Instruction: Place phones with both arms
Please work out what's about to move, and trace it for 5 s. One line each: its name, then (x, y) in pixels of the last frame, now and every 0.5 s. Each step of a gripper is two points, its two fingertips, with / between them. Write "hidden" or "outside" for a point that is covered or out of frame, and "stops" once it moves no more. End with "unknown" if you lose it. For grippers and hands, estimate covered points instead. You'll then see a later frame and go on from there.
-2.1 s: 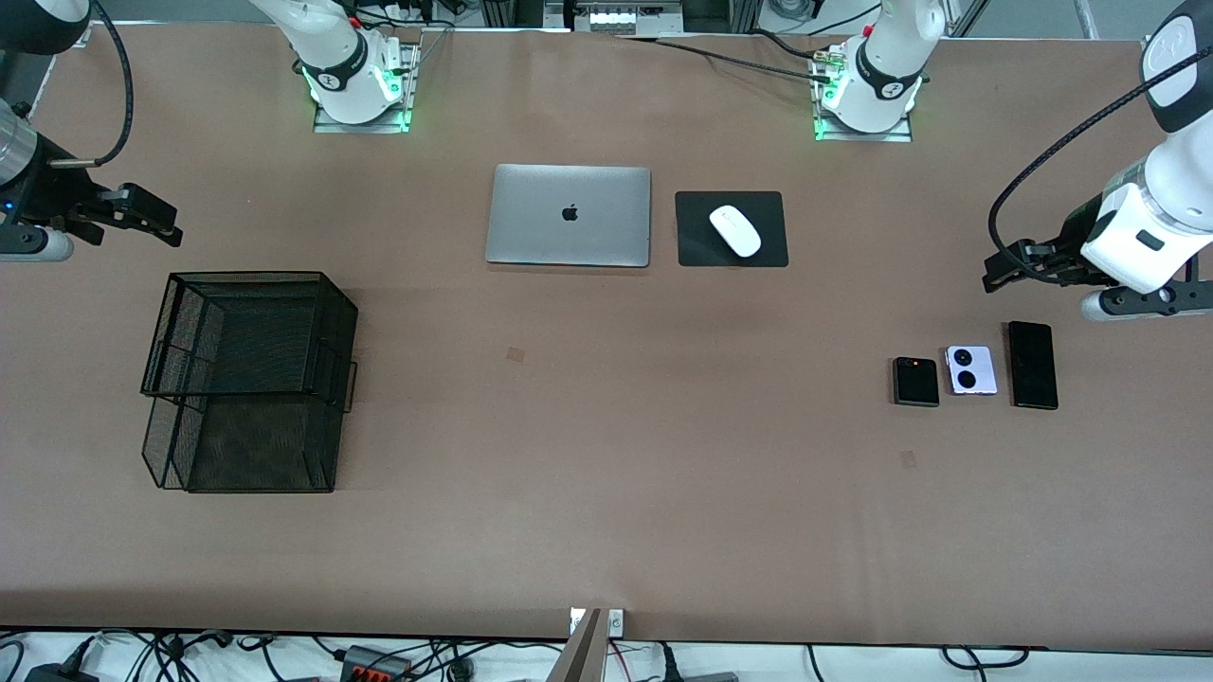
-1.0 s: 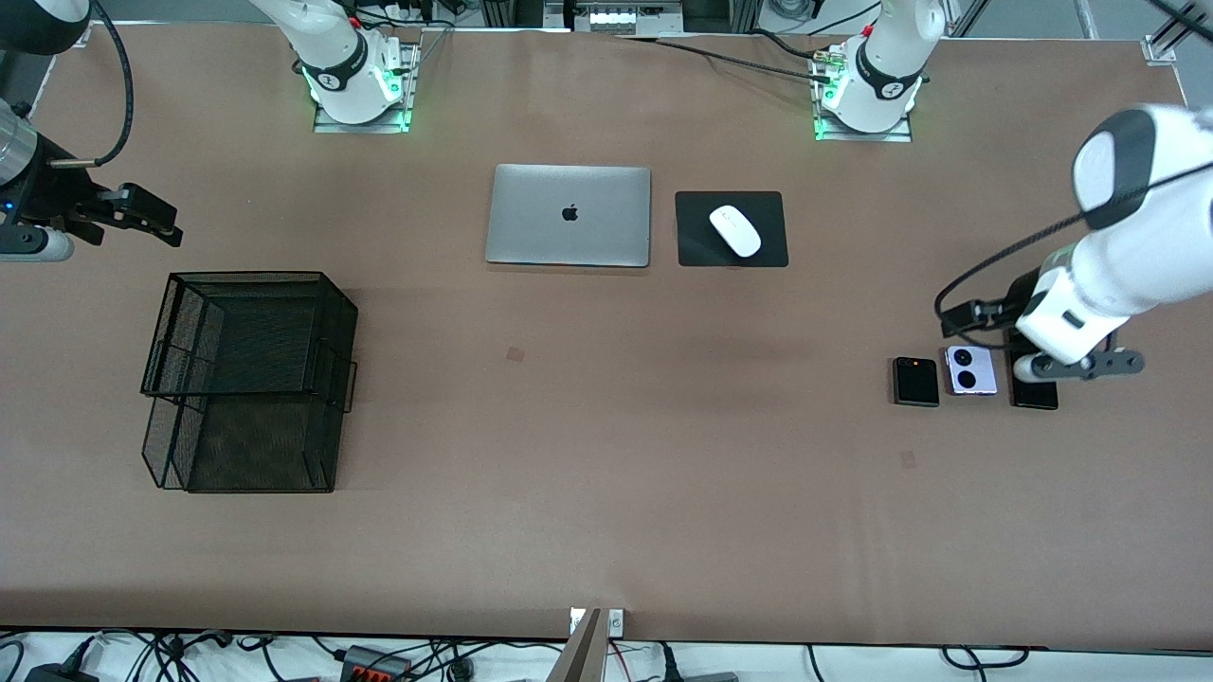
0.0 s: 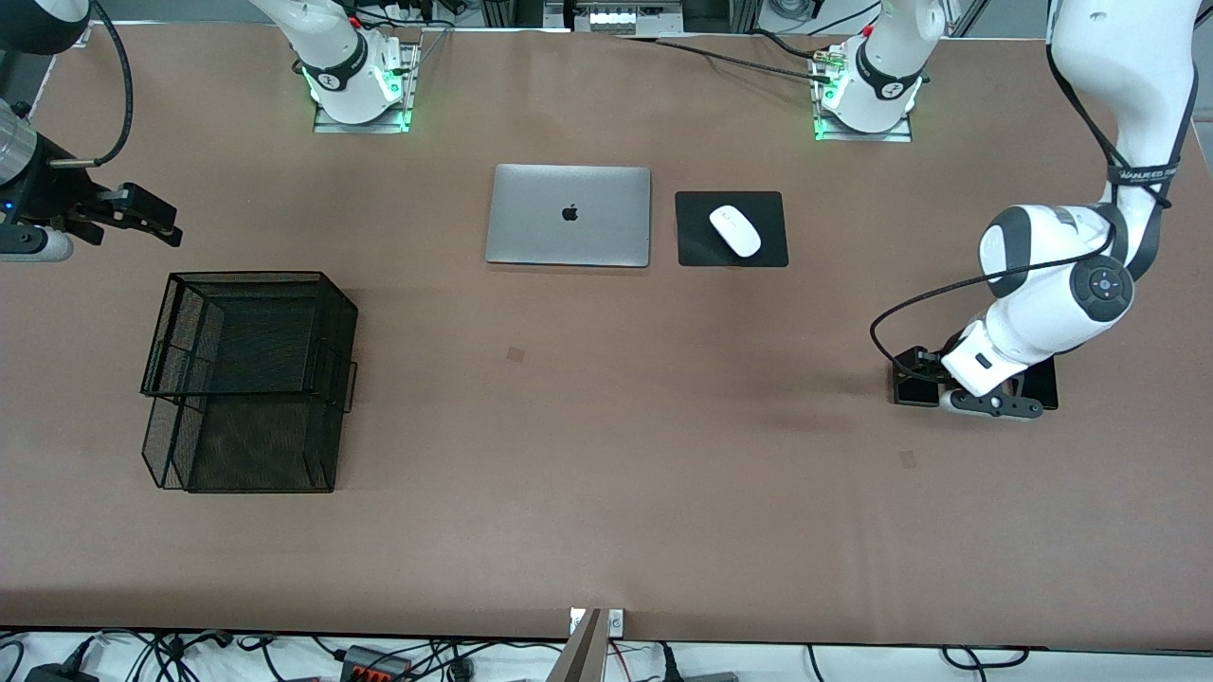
small black folded phone: (915, 381) (915, 381) (915, 381) (915, 381) (915, 381) (892, 377) (789, 374) (636, 375) (567, 384) (551, 389) (547, 392)
robot's left gripper: (898, 378)/(950, 384) (894, 384)/(943, 390) (899, 380)/(948, 385) (892, 377)/(940, 382) (887, 376)/(934, 381) (879, 376)/(917, 380) (750, 360)/(791, 354) (604, 366)/(642, 350) (527, 384)/(568, 380) (517, 376)/(558, 379) (516, 379)/(566, 383)
robot's right gripper: (103, 239)/(175, 241) (103, 239)/(174, 241) (104, 238)/(175, 239) (104, 238)/(175, 239) (104, 238)/(175, 239) (104, 238)/(176, 239) (100, 244)/(171, 246) (100, 255)/(169, 257) (123, 274)/(190, 276) (182, 310)/(246, 307) (217, 326)/(280, 319)

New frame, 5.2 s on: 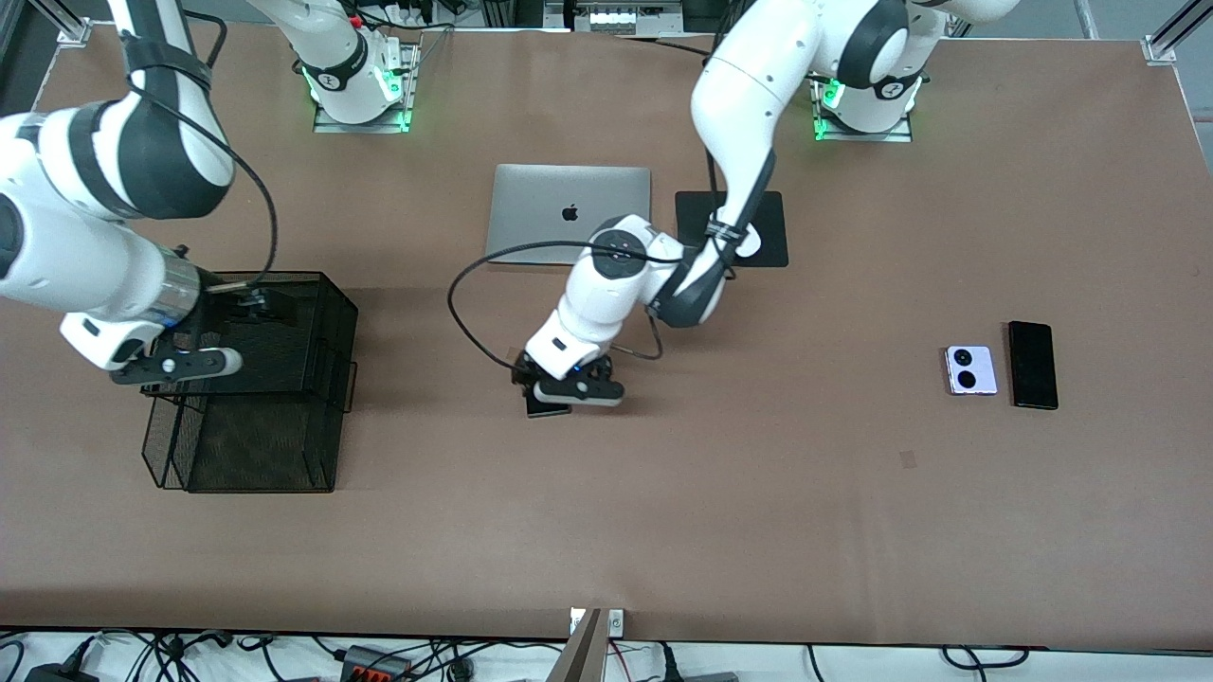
small black folded phone: (548, 392) (546, 390) (546, 390) (546, 390) (546, 390) (546, 390) (546, 390) (545, 391) (477, 396) (356, 377) (284, 344)
lilac folded phone: (970, 369) (970, 369) (970, 369) hidden hidden (970, 369) (970, 369) (970, 369) (970, 369) (968, 369) (919, 369)
robot's left gripper: (523, 391)/(574, 394) (668, 421)/(721, 422) (811, 392)/(862, 392) (898, 387)/(950, 396) (947, 384)/(999, 394) (956, 374)/(1002, 375) (946, 372)/(992, 375) (950, 373)/(996, 376) (947, 373)/(993, 376) (947, 374)/(987, 377) (910, 371)/(948, 373)
robot's right gripper: (228, 327)/(290, 320) (308, 351)/(367, 337) (409, 373)/(463, 356) (483, 385)/(535, 374) (510, 387)/(559, 377) (518, 394)/(566, 385) (521, 396)/(569, 387) (526, 398)/(566, 391) (459, 410)/(503, 407) (332, 374)/(380, 377) (252, 339)/(299, 341)

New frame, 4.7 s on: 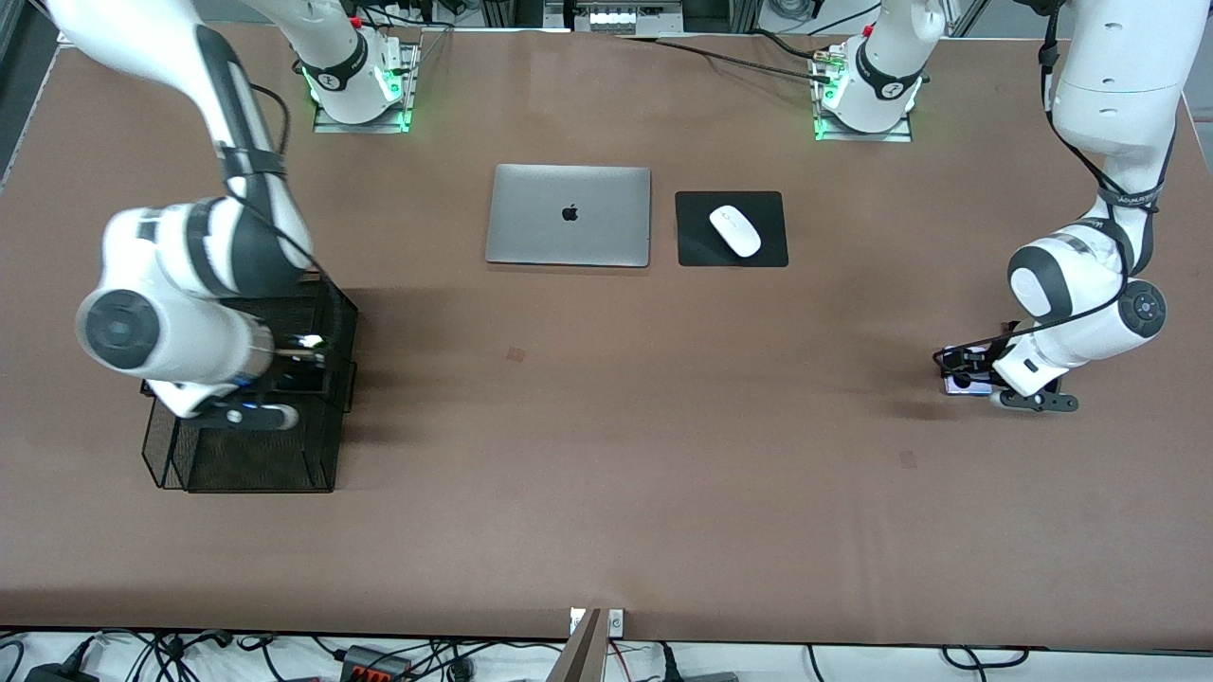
small black folded phone: (299, 358) (271, 332) (255, 332) (263, 335) (273, 335) (279, 335) (279, 335) (279, 335) (279, 335) hidden (279, 335)
lilac folded phone: (967, 369) (878, 369) (701, 368) (605, 383) (539, 388) (548, 383) stops
robot's left gripper: (942, 374)/(981, 377) (853, 376)/(891, 373) (672, 378)/(706, 358) (582, 404)/(610, 376) (515, 402)/(551, 385) (522, 385)/(564, 384) (532, 380)/(573, 383) (523, 377)/(572, 378) (597, 408)/(652, 406) (795, 381)/(850, 381) (938, 374)/(990, 374)
robot's right gripper: (278, 361)/(326, 363) (254, 324)/(300, 327) (237, 326)/(282, 332) (248, 329)/(292, 336) (256, 329)/(300, 336) (241, 335)/(295, 343) (196, 358)/(258, 362) (188, 359)/(250, 363) (211, 366)/(273, 367) (369, 383)/(427, 370) (458, 386)/(511, 373)

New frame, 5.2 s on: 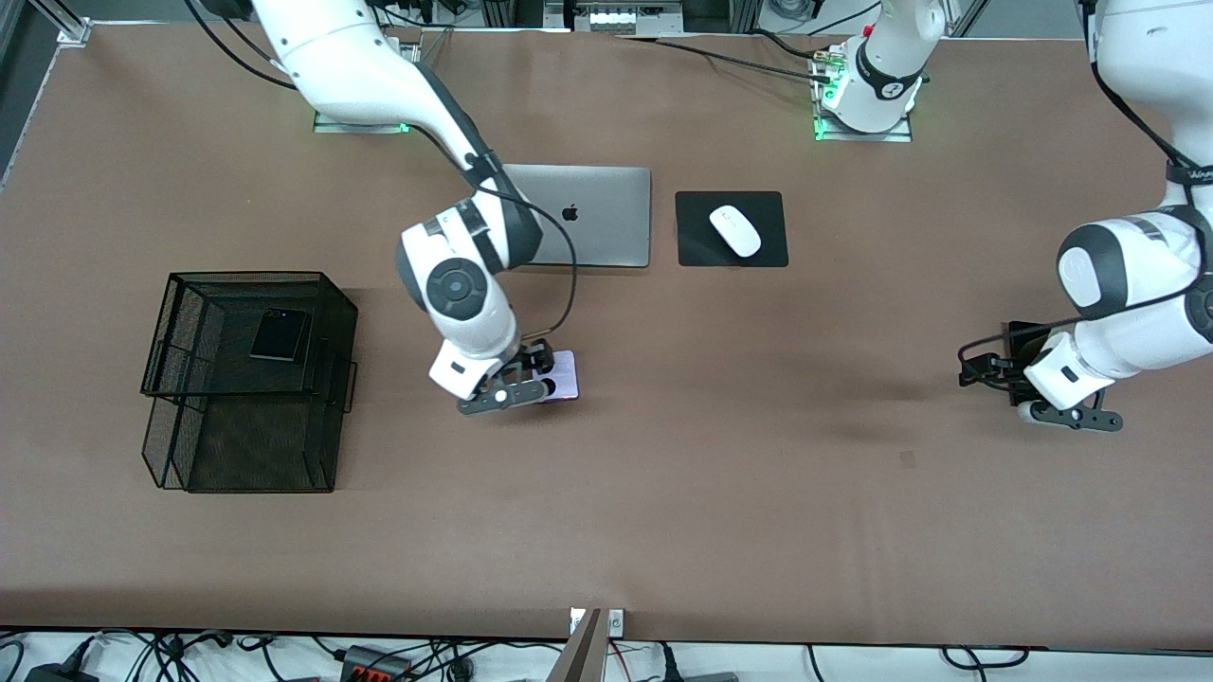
lilac folded phone: (553, 375) (553, 375) hidden hidden hidden (358, 422) (330, 426) (289, 432) (248, 438) stops
long black smartphone: (1031, 364) (1031, 364) (1031, 364) (1031, 364) (1030, 364) (1029, 364) (950, 361) (836, 357) (722, 354) (625, 371) (553, 390)
robot's left gripper: (961, 382)/(1013, 389) (991, 377)/(1042, 389) (1016, 362)/(1065, 375) (1014, 359)/(1062, 370) (1009, 360)/(1056, 371) (1007, 360)/(1052, 371) (1007, 361)/(1044, 372) (903, 352)/(938, 360) (701, 349)/(740, 344) (591, 392)/(628, 385) (529, 391)/(569, 388)
robot's right gripper: (484, 382)/(535, 371) (517, 386)/(566, 375) (528, 388)/(577, 378) (531, 388)/(575, 379) (517, 399)/(561, 392) (364, 422)/(414, 428) (239, 427)/(292, 430) (205, 429)/(256, 427) (218, 444)/(267, 439) (211, 446)/(268, 439) (194, 424)/(254, 418)

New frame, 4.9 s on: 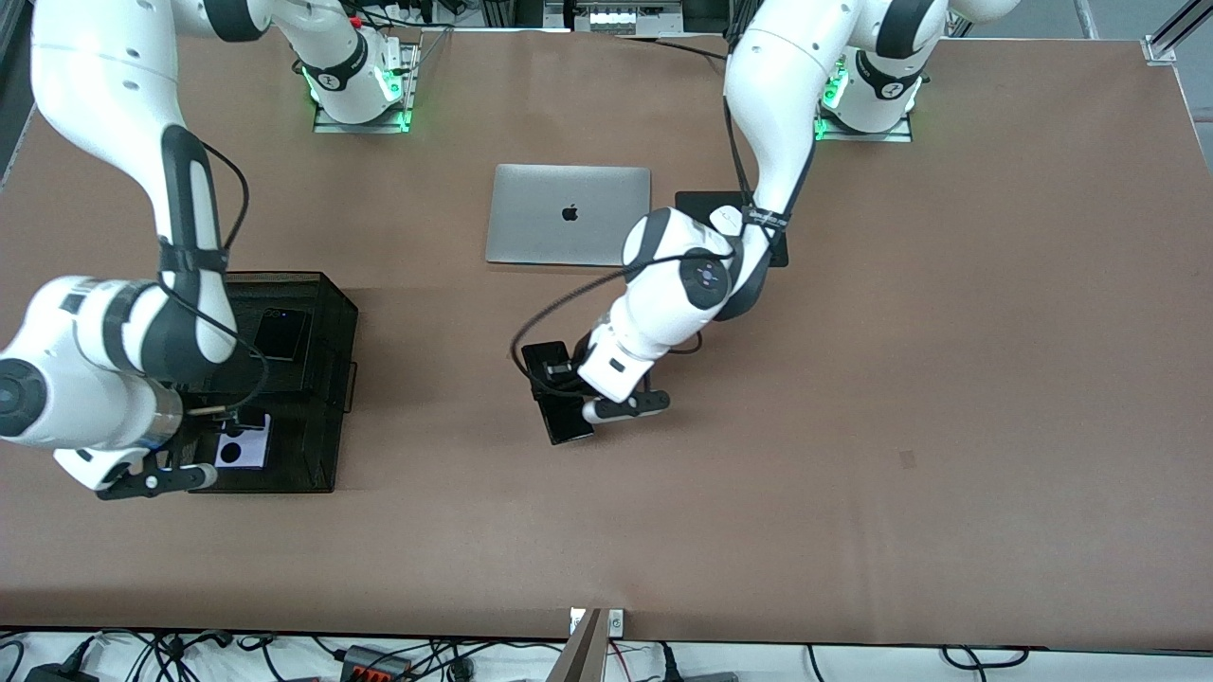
robot's left gripper: (535, 394)/(573, 389) (520, 384)/(560, 388) (512, 365)/(551, 372) (513, 369)/(561, 378) (534, 396)/(586, 405) (655, 416)/(712, 428) (831, 378)/(889, 392) (980, 335)/(1045, 342) (986, 287)/(1058, 286) (990, 322)/(1061, 319) (1024, 320)/(1096, 314)
robot's right gripper: (198, 432)/(258, 424) (186, 409)/(249, 406) (183, 407)/(246, 403) (205, 401)/(268, 395) (270, 392)/(334, 380) (344, 384)/(406, 368) (440, 391)/(495, 372) (482, 385)/(534, 367) (508, 383)/(559, 368) (524, 379)/(574, 368) (524, 384)/(573, 375)

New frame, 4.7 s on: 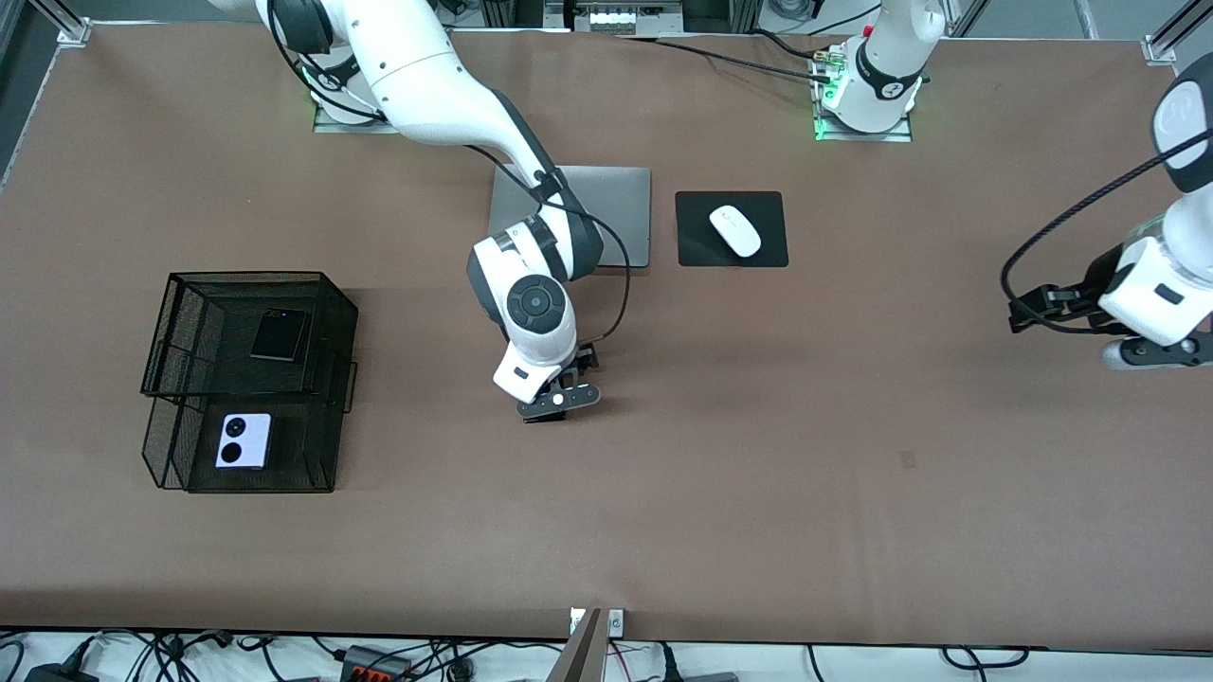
long black smartphone: (542, 377) (542, 377) (542, 377) (542, 377) (542, 377) (534, 381) (506, 392) hidden (226, 336) (211, 322) (207, 328)
robot's left gripper: (1013, 326)/(1084, 321) (1023, 307)/(1096, 302) (1025, 304)/(1098, 299) (1035, 302)/(1105, 291) (1027, 298)/(1096, 287) (1028, 294)/(1102, 285) (1018, 293)/(1092, 284) (1019, 304)/(1090, 294) (1014, 300)/(1083, 290) (1007, 289)/(1074, 279) (1001, 285)/(1066, 275)
robot's right gripper: (528, 381)/(577, 371) (522, 384)/(571, 374) (513, 382)/(562, 373) (512, 379)/(560, 372) (516, 376)/(564, 369) (519, 376)/(561, 369) (472, 389)/(515, 387) (311, 364)/(358, 370) (201, 340)/(248, 343) (193, 313)/(236, 315) (187, 322)/(230, 325)

